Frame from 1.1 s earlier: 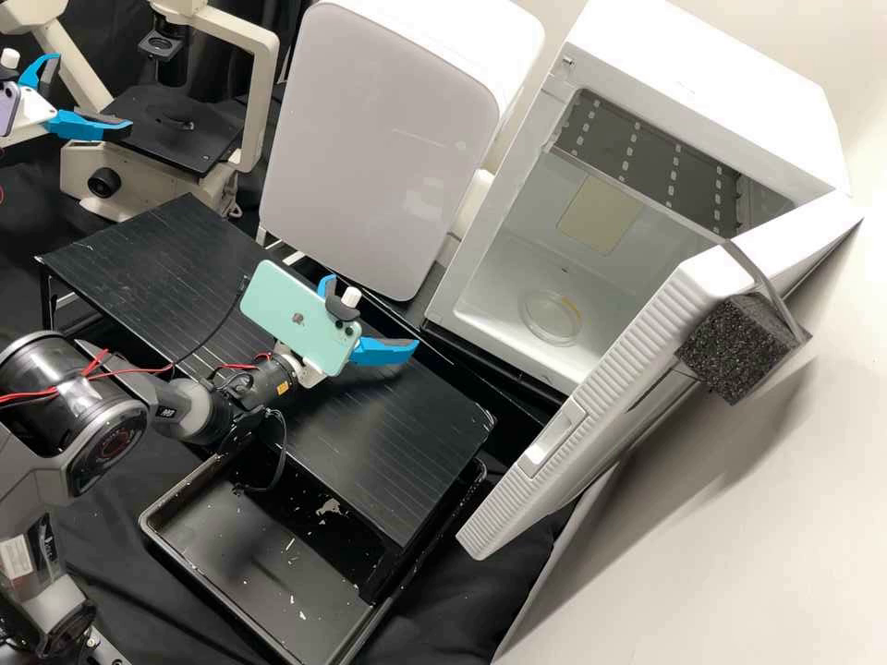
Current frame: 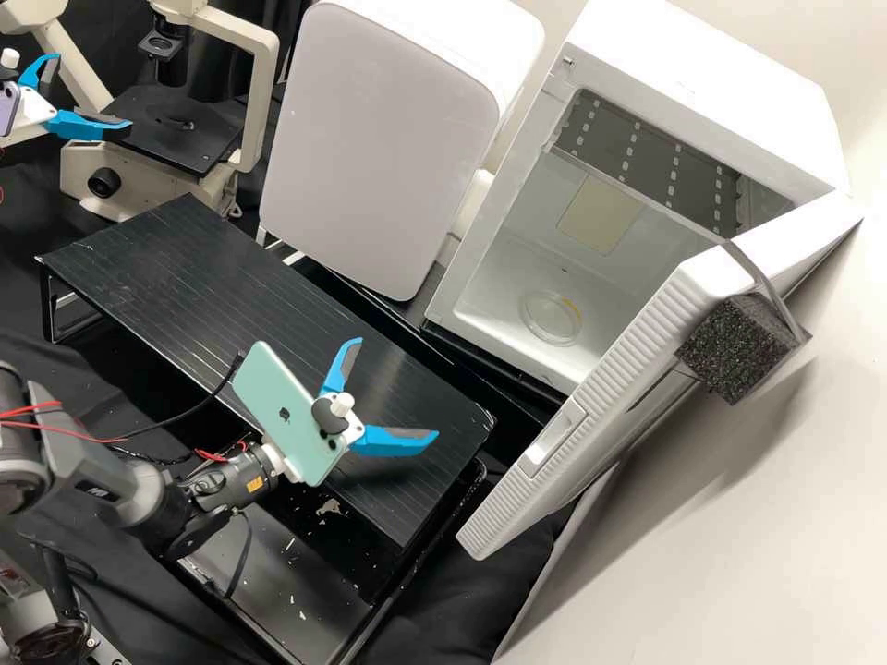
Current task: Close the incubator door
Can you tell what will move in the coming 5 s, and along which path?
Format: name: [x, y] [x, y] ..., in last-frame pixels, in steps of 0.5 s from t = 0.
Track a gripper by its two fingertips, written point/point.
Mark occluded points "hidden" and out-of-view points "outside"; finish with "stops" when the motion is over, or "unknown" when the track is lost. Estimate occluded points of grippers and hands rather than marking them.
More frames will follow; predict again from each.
white incubator door: [664, 371] [664, 371] [664, 371] [674, 378] [674, 378] [674, 378] [671, 376] [668, 374] [653, 336] [638, 298] [622, 260]
robot's right gripper: [433, 441]/[351, 339] [450, 503]/[389, 379] [470, 530]/[422, 395] [482, 547]/[441, 411] [474, 542]/[432, 402] [486, 559]/[448, 408] [498, 570]/[459, 427] [495, 543]/[447, 399] [462, 489]/[395, 356] [388, 379]/[274, 281] [378, 376]/[268, 272]

